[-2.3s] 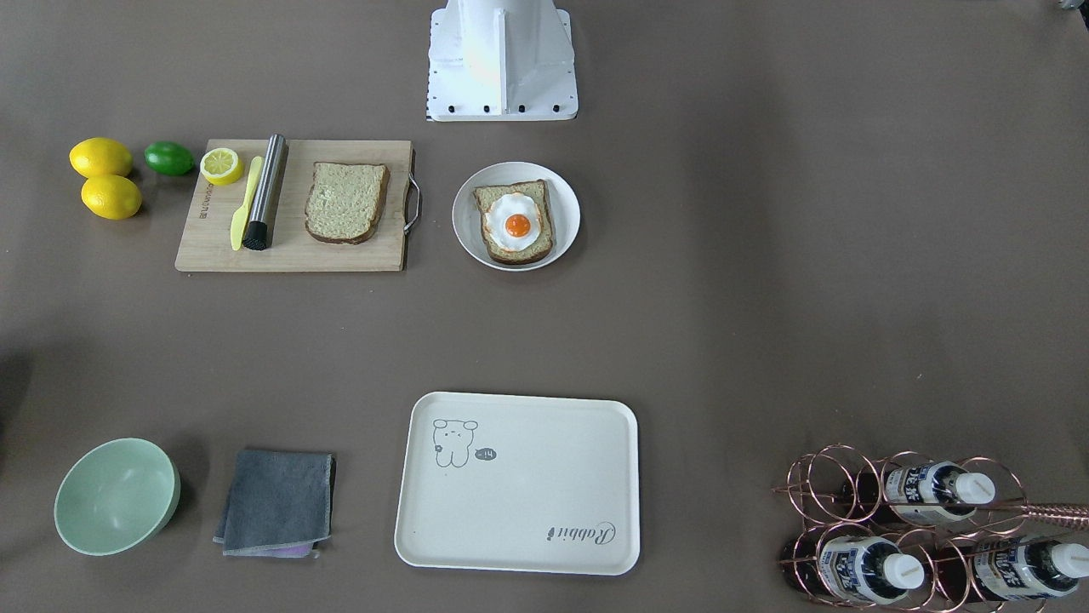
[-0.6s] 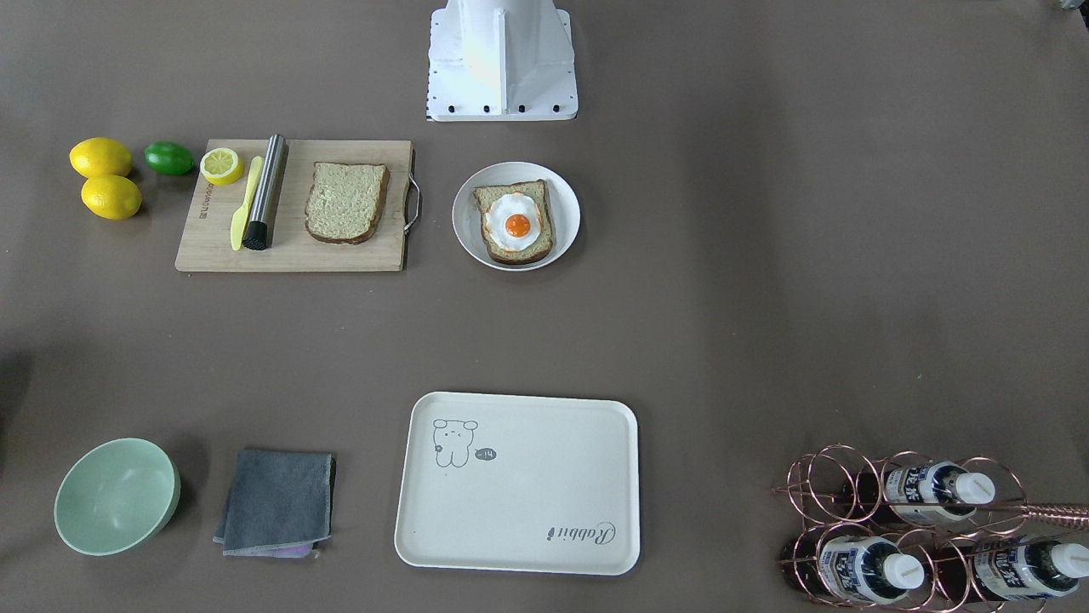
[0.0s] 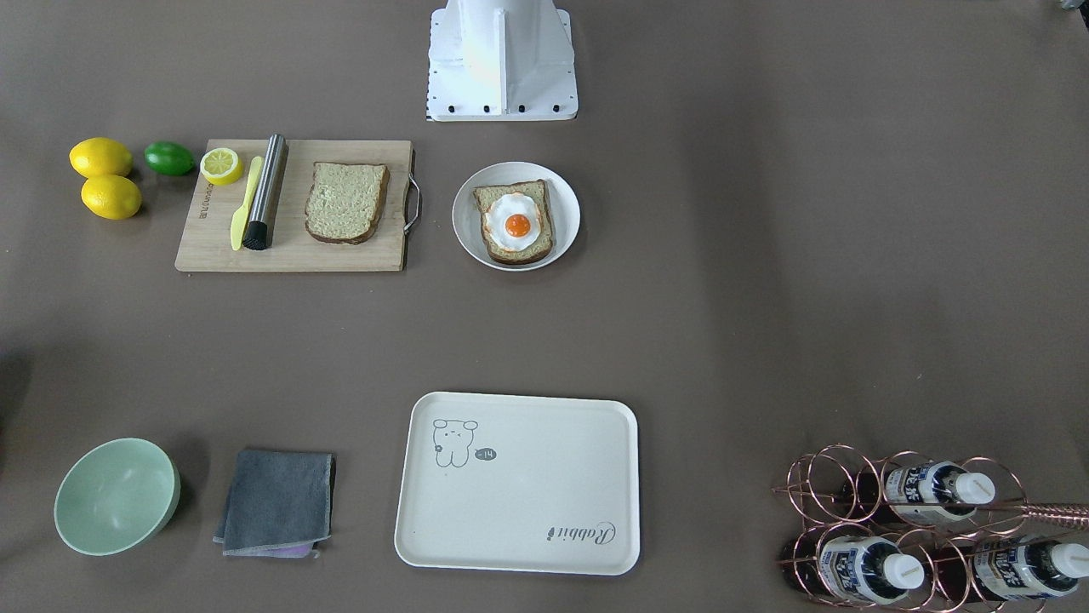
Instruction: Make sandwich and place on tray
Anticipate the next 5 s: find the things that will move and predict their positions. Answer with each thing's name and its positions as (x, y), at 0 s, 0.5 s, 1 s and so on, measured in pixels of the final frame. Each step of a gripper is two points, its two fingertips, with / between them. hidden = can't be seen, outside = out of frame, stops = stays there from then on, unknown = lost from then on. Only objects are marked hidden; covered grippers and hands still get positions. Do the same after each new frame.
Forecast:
robot's left gripper: outside outside outside/(1087, 111) outside/(1086, 108) outside/(1086, 108) outside/(1087, 110) stops
robot's right gripper: outside outside outside outside (33, 180)/outside (93, 188)/(35, 197) (118, 182)/(60, 193) (181, 185)/(126, 192) (260, 188)/(209, 192) (298, 187)/(250, 190) (332, 185)/(290, 187)

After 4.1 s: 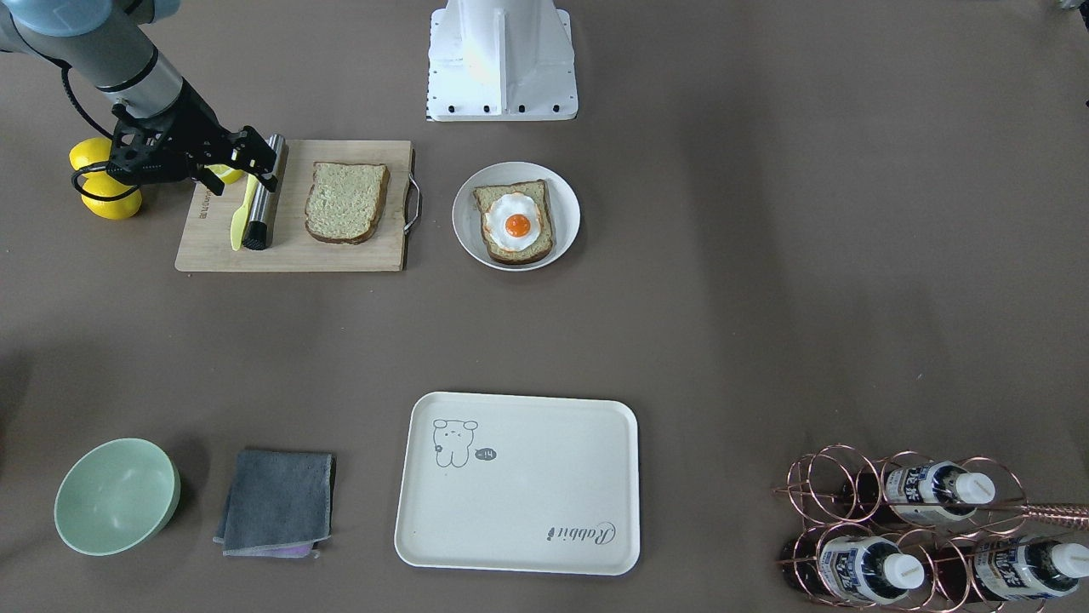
plain bread slice: (345, 203) (345, 203) (345, 203) (345, 203) (345, 203) (357, 201) (385, 196) (413, 192) (449, 192) (488, 194) (518, 198)
robot's right gripper: (272, 189)/(222, 192) (308, 186)/(261, 188) (335, 186)/(293, 188) (336, 193)/(297, 194) (332, 196)/(304, 196) (323, 194)/(321, 194) (336, 189)/(333, 189) (379, 181)/(377, 181) (441, 171)/(439, 171) (481, 171)/(479, 172) (492, 188)/(490, 189)

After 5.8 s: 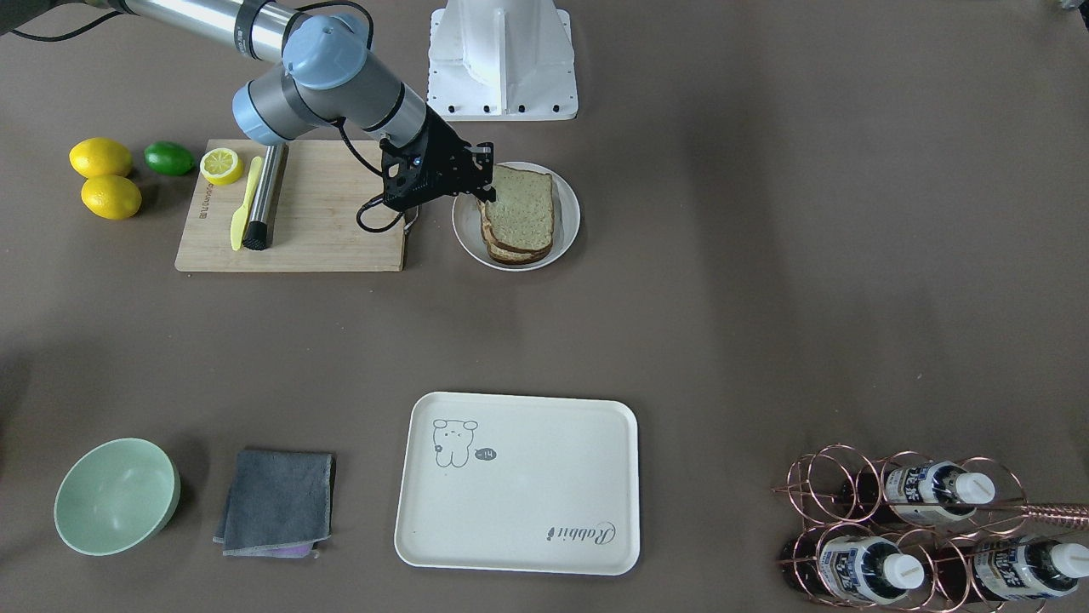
plain bread slice: (519, 209) (519, 211) (519, 212) (519, 213) (519, 213) (519, 213) (519, 213) (519, 212) (518, 212) (517, 211) (517, 235)
white round plate: (516, 216) (516, 216) (516, 216) (516, 216) (516, 216) (516, 216) (516, 216) (515, 216) (515, 215) (514, 215) (514, 239)
bread slice with fried egg: (514, 221) (514, 221) (514, 221) (514, 221) (514, 221) (514, 221) (514, 221) (513, 221) (513, 220) (512, 220) (513, 245)
robot's left gripper: outside outside (1071, 157)/(1012, 153) (901, 202)/(849, 197) (747, 233)/(699, 229) (671, 223)/(620, 222) (623, 223)/(583, 223) (598, 221)/(571, 220) (588, 216)/(565, 215) (575, 215)/(574, 215) (571, 224)/(570, 224)
robot's right gripper: (493, 200)/(490, 200) (504, 196)/(470, 207) (465, 209)/(417, 224) (365, 240)/(316, 251) (248, 244)/(198, 256) (171, 233)/(121, 245) (136, 221)/(85, 233) (124, 214)/(72, 227) stops

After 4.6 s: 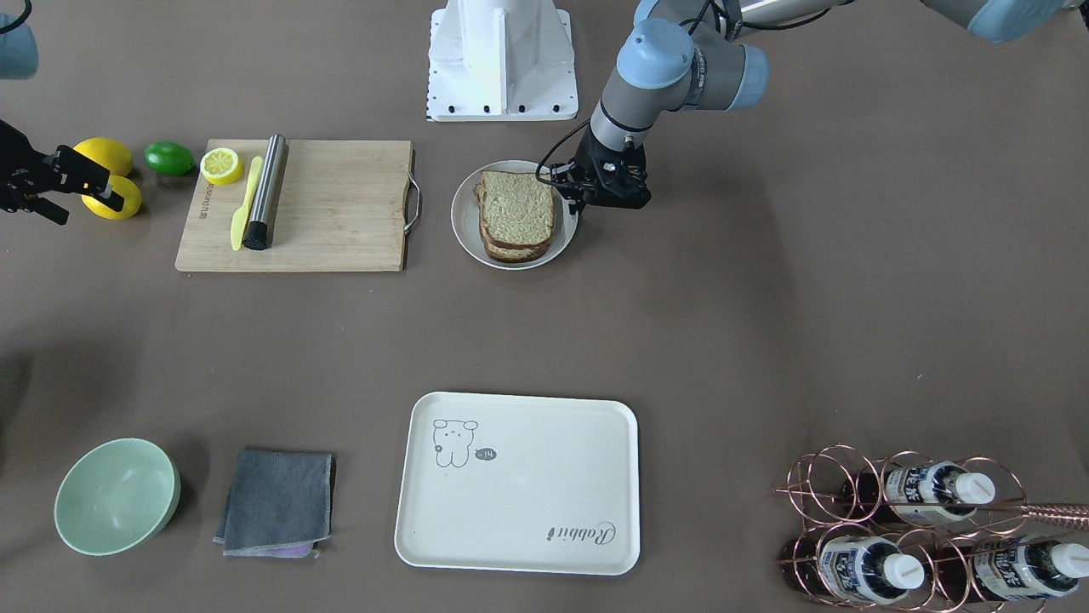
plain bread slice: (517, 211) (517, 239) (517, 267) (517, 301) (517, 355) (516, 409) (516, 454) (518, 468) (520, 480) stops
white round plate: (514, 215) (514, 243) (515, 272) (516, 306) (516, 359) (516, 411) (516, 456) (519, 468) (522, 480) stops
bread slice with fried egg: (512, 220) (513, 249) (513, 278) (514, 313) (515, 366) (515, 418) (516, 462) (518, 474) (519, 485) stops
robot's left gripper: (575, 215)/(574, 215) (571, 227)/(570, 227) (578, 250)/(577, 250) (590, 303)/(588, 303) (606, 364)/(605, 364) (589, 411)/(588, 411) (589, 442)/(588, 442) (594, 456)/(593, 456) (597, 465)/(590, 465) (616, 463)/(562, 463) (692, 411)/(630, 408)

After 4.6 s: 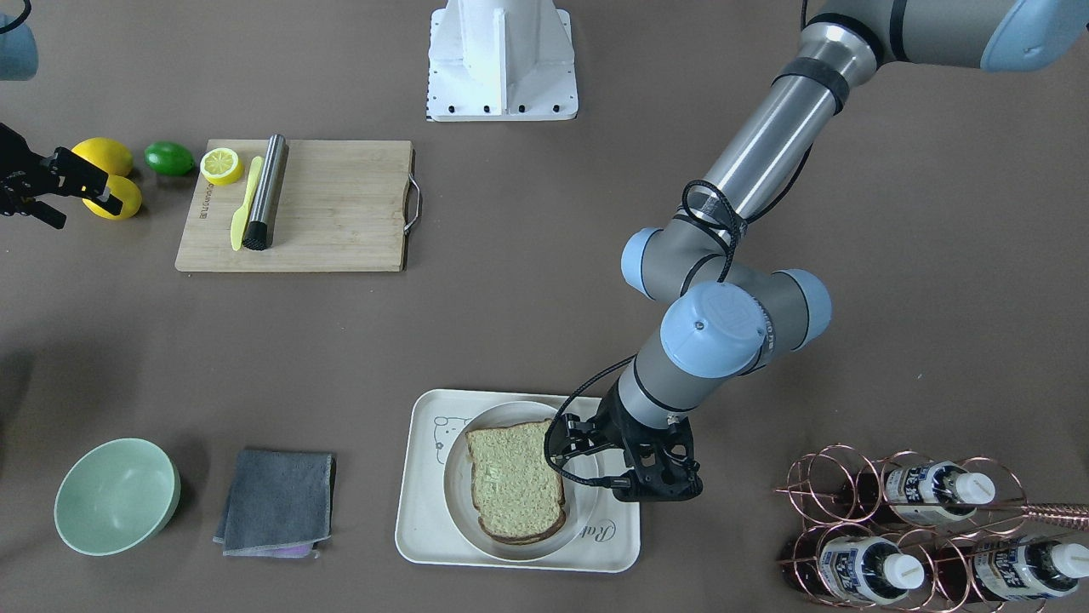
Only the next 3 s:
robot's left gripper: (621, 461)/(563, 461) (713, 399)/(651, 395) (869, 300)/(806, 292) (1041, 231)/(973, 219) outside/(1081, 185) outside/(1087, 181) outside/(1087, 183)
robot's right gripper: (118, 211)/(66, 223) (109, 212)/(55, 224) (49, 215)/outside outside outside outside outside

